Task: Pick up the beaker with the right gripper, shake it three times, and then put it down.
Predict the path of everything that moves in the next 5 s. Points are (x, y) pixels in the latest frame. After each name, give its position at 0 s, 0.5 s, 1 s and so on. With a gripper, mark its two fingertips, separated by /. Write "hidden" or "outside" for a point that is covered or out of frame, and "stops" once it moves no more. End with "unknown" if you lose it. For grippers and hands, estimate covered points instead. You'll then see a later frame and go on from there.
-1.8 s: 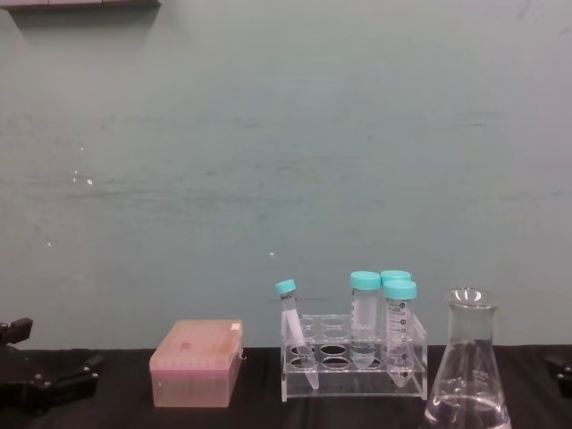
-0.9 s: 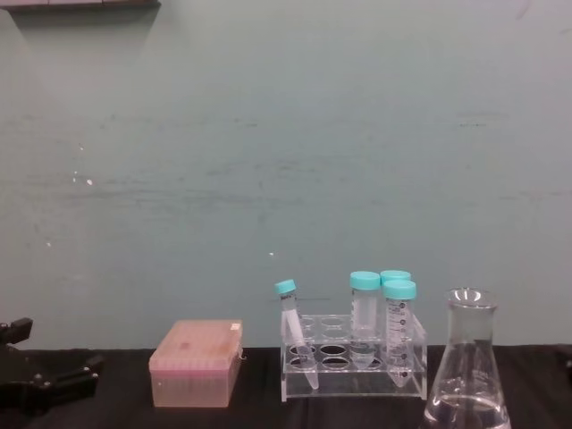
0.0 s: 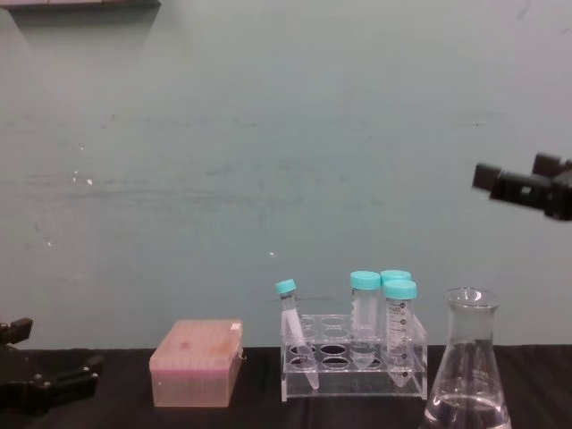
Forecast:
glass conical flask with clear liquid: (468, 380) (468, 380) (468, 380) (468, 380) (468, 380) (468, 380) (468, 380) (467, 380) (467, 380) (476, 333) (453, 300)
robot's right gripper: (475, 192)/(531, 180) (458, 287)/(511, 275) (448, 350)/(501, 335) (431, 350)/(488, 332) (418, 353)/(477, 334) (415, 351)/(475, 332) (415, 351)/(474, 332) (426, 347)/(462, 335) (431, 346)/(458, 337) (442, 294)/(469, 286) (450, 240)/(475, 244)

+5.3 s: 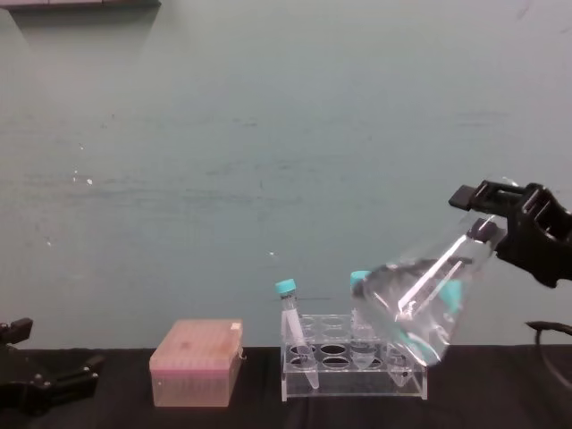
glass conical flask with clear liquid: (434, 284) (436, 300) (542, 282) (553, 263) (506, 320) (502, 336) (500, 342) (490, 339) (462, 334) (433, 316) (534, 302)
robot's right gripper: (453, 212)/(468, 238) (448, 220)/(463, 246) (490, 260)/(511, 231) (506, 259)/(524, 225) (460, 272)/(486, 261) (458, 292)/(484, 281) (459, 291)/(485, 280) (459, 290)/(485, 279) (445, 268)/(469, 273) (451, 242)/(463, 271) (482, 263)/(507, 244)

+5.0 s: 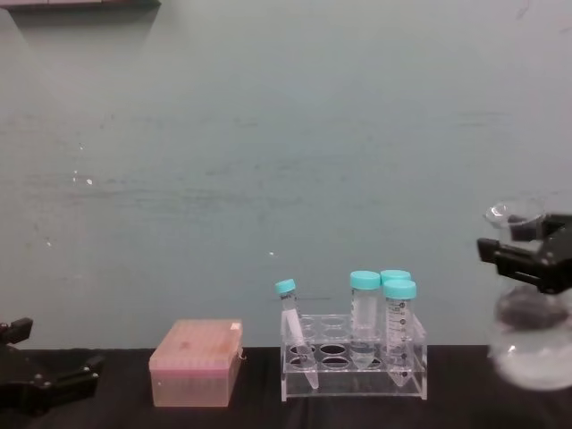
glass conical flask with clear liquid: (534, 302) (559, 260) (519, 291) (508, 311) (507, 314) (497, 316) (479, 314) (477, 295) (553, 295) (554, 284) (529, 295)
robot's right gripper: (482, 263)/(507, 244) (513, 267)/(527, 231) (485, 236)/(511, 228) (474, 255)/(500, 250) (473, 256)/(499, 251) (473, 255)/(500, 250) (475, 235)/(494, 256) (487, 227)/(500, 256) (509, 262)/(531, 234) (510, 256)/(530, 225) (495, 235)/(520, 233)

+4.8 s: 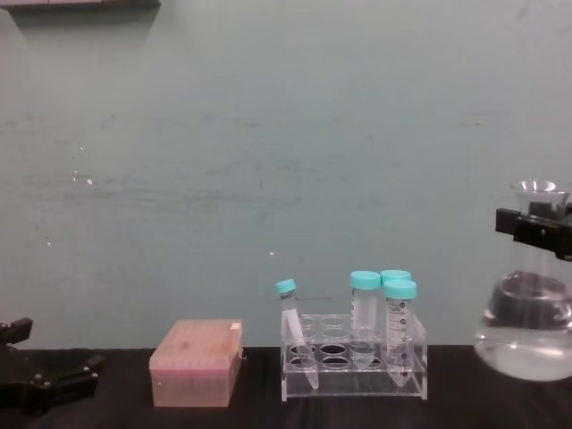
glass conical flask with clear liquid: (533, 289) (523, 306) (523, 304) (524, 303) (517, 326) (487, 334) (483, 348) (479, 362) (477, 366) (474, 370) (473, 374)
robot's right gripper: (500, 235)/(525, 225) (491, 245)/(516, 243) (491, 244)/(517, 242) (491, 244)/(517, 241) (487, 266)/(512, 263) (457, 275)/(481, 271) (449, 293)/(473, 287) (445, 309)/(469, 303) (438, 318)/(462, 311) (437, 321)/(461, 314) (437, 324)/(461, 316)

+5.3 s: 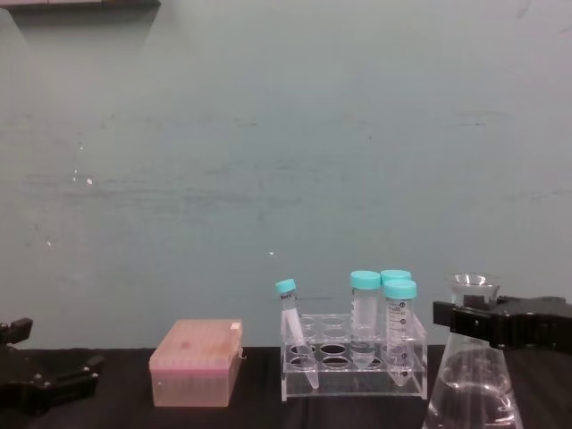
robot's right gripper: (437, 327)/(461, 319) (436, 332)/(460, 325) (437, 331)/(461, 323) (434, 330)/(458, 322) (432, 333)/(456, 326) (431, 335)/(455, 328) (430, 335)/(454, 328) (422, 336)/(461, 325) (416, 338)/(469, 322) (435, 249)/(488, 239) (563, 216)/outside

